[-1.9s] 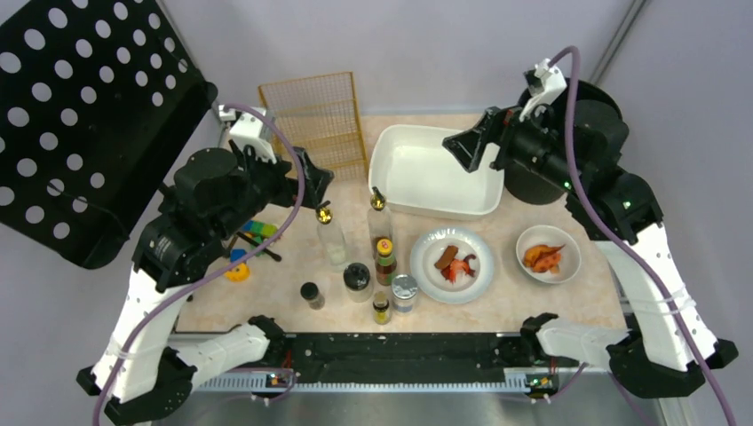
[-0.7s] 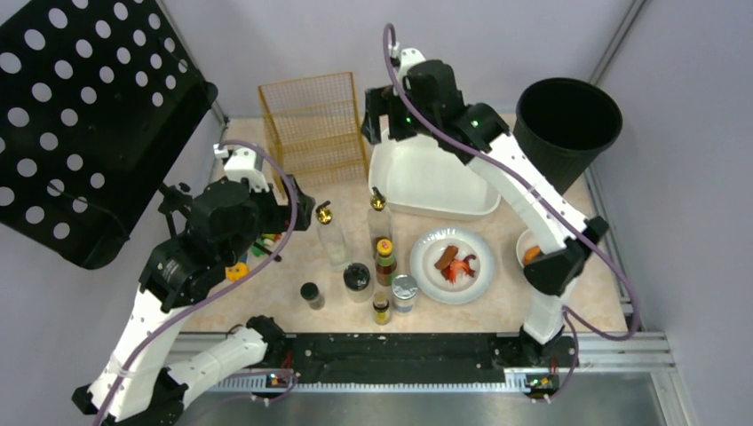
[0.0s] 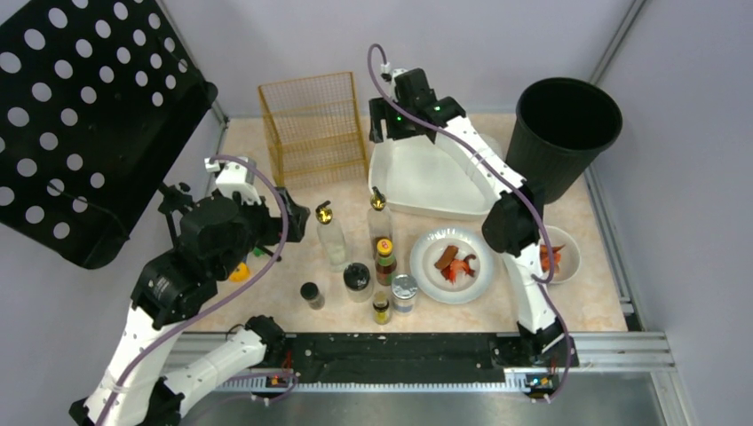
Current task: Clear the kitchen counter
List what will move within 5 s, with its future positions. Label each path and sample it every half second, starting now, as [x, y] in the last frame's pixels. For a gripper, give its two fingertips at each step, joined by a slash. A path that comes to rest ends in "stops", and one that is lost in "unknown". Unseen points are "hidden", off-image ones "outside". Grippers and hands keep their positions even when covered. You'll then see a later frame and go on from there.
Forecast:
gold wire rack: [314, 129] [314, 129] [315, 131] [317, 137] [319, 143] [321, 149] [322, 154] stops
white plastic tub: [437, 172] [437, 172] [438, 172] [443, 173] [448, 174] [453, 174] stops
black trash bin: [561, 138] [561, 138] [562, 138] [567, 138] [571, 138] stops
robot's left gripper: [269, 209]/[307, 209] [272, 212]/[310, 212] [271, 213]/[309, 213] [269, 215]/[307, 215] [267, 216]/[305, 216] [267, 217]/[306, 217] [266, 218]/[304, 218] [290, 229]/[325, 234] [312, 226]/[343, 235] [314, 215]/[341, 221] [322, 207]/[340, 211]
robot's right gripper: [370, 140]/[393, 135] [362, 154]/[381, 149] [352, 153]/[367, 148] [358, 150]/[365, 148] [365, 151]/[366, 150] [375, 165]/[377, 165] [362, 172]/[378, 166] [372, 142]/[399, 133] [416, 154]/[446, 146] [416, 167]/[445, 158] [415, 177]/[443, 168]

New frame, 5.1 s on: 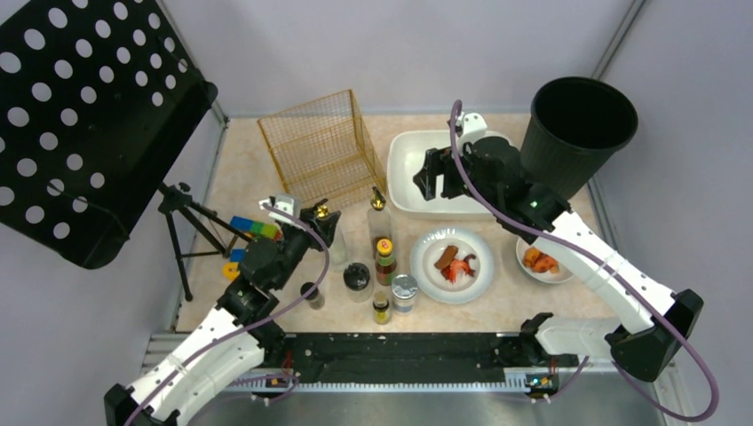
clear glass bottle with gold spout: [331, 234] [327, 230] [320, 191] [316, 138] [314, 96] [320, 87] [325, 77] [329, 76] [332, 84] [338, 106] [338, 113]
robot's left gripper: [325, 207]/[338, 211] [322, 204]/[335, 208] [305, 152]/[320, 156] [315, 85]/[332, 89] [297, 34]/[314, 35] [312, 37]/[327, 37] [309, 21]/[324, 21] [315, 24]/[328, 24] [321, 31]/[334, 32] [330, 61]/[343, 62] [333, 78]/[345, 79]
robot's right gripper: [415, 177]/[443, 168] [416, 178]/[443, 169] [414, 178]/[441, 169] [410, 189]/[435, 179] [409, 199]/[432, 189] [411, 199]/[434, 189] [411, 200]/[434, 190] stops

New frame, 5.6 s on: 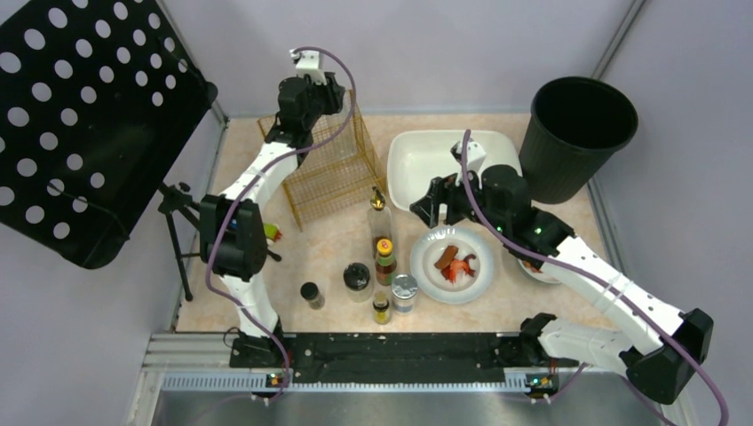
gold-spouted bottle with brown liquid: [380, 225] [380, 225] [380, 225] [380, 225] [380, 225] [380, 225] [380, 225] [380, 225] [380, 220] [379, 220] [372, 197]
robot's left gripper: [331, 87]/[343, 88] [322, 75]/[353, 76] [312, 67]/[346, 70] [311, 112]/[344, 124] [346, 201]/[370, 218] [352, 215]/[378, 231] [364, 200]/[389, 216] [376, 194]/[396, 209] [387, 195]/[395, 201] [387, 194]/[395, 200] [379, 180]/[388, 186]
robot's right gripper: [412, 205]/[434, 195] [412, 205]/[434, 195] [412, 206]/[435, 195] [424, 201]/[447, 191] [438, 211]/[462, 200] [436, 215]/[459, 205] [433, 220]/[455, 209] stops

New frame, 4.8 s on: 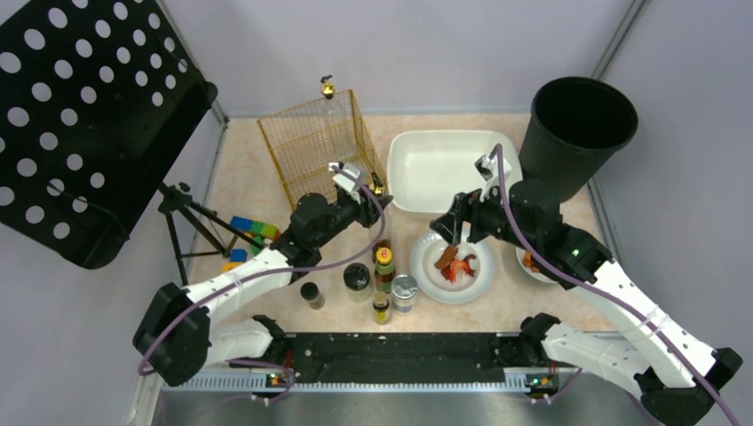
gold-spouted bottle with brown liquid: [379, 220] [364, 162] [344, 102] [304, 86] [306, 85] [305, 99] [304, 113] [304, 126] [304, 133] stops
robot's left gripper: [383, 189]/[392, 195] [374, 157]/[384, 164] [337, 51]/[351, 57] [293, 42]/[304, 44] [296, 42]/[307, 45] [298, 37]/[308, 41] [304, 77]/[313, 81] [298, 91]/[308, 94] [297, 98]/[307, 100] [295, 106]/[305, 108] [289, 109]/[319, 112]
robot's right gripper: [432, 222]/[454, 212] [432, 223]/[455, 212] [428, 221]/[451, 211] [422, 223]/[442, 211] [419, 229]/[438, 216] stops

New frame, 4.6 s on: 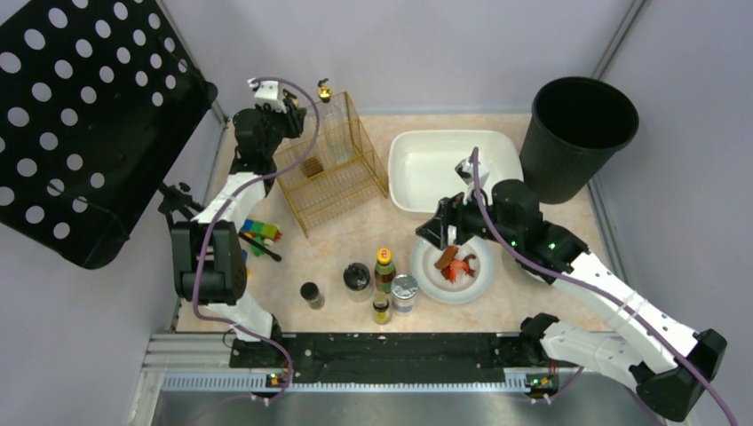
sauce bottle with yellow cap: [385, 272] [385, 272] [385, 272] [385, 272] [385, 272] [385, 272] [384, 271] [376, 240] [368, 207] [361, 167] [361, 138]
robot's left gripper: [295, 107]/[305, 108] [289, 109]/[319, 112] [279, 111]/[311, 111] [267, 137]/[302, 135] [287, 180]/[317, 180] [283, 206]/[314, 209] [278, 209]/[310, 213] [278, 209]/[310, 213] [278, 210]/[310, 213] [272, 214]/[305, 215] [281, 220]/[312, 219]
robot's right gripper: [417, 229]/[437, 217] [418, 229]/[438, 217] [415, 228]/[436, 215] [398, 235]/[419, 221] [384, 261]/[405, 242] [373, 261]/[396, 242] [376, 260]/[393, 247] [377, 258]/[387, 250] [369, 231]/[380, 222] [351, 152]/[364, 145] [350, 117]/[363, 112]

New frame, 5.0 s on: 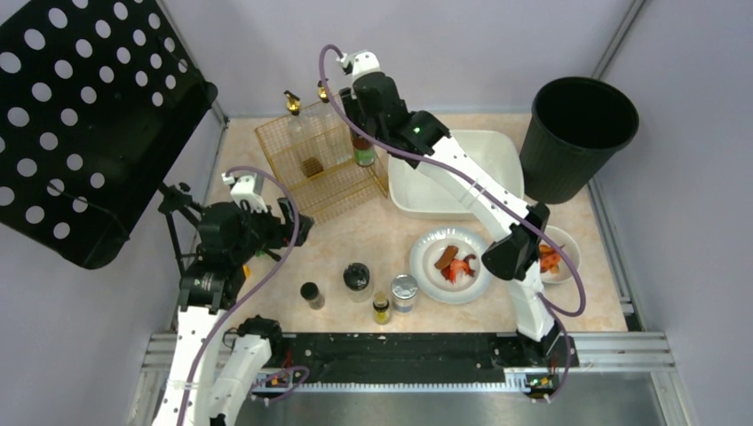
sauce bottle with yellow cap: [361, 138] [347, 130] [342, 132] [342, 126] [347, 145] [348, 151] stops
robot's left gripper: [281, 220]/[312, 219] [281, 218]/[312, 219] [282, 219]/[312, 219] [282, 219]/[313, 220] [283, 219]/[313, 220] [283, 220]/[314, 221] [284, 220]/[314, 221] [285, 220]/[315, 220] [311, 229]/[335, 235] [338, 257]/[367, 264] [340, 254]/[364, 259]
robot's right gripper: [350, 117]/[363, 112] [338, 105]/[351, 100] [329, 100]/[342, 96] [333, 95]/[345, 92] [331, 100]/[343, 97] [339, 130]/[350, 127] [335, 128]/[354, 122] [334, 112]/[368, 101] [389, 152]/[426, 141] [420, 230]/[453, 218] [421, 240]/[452, 229]

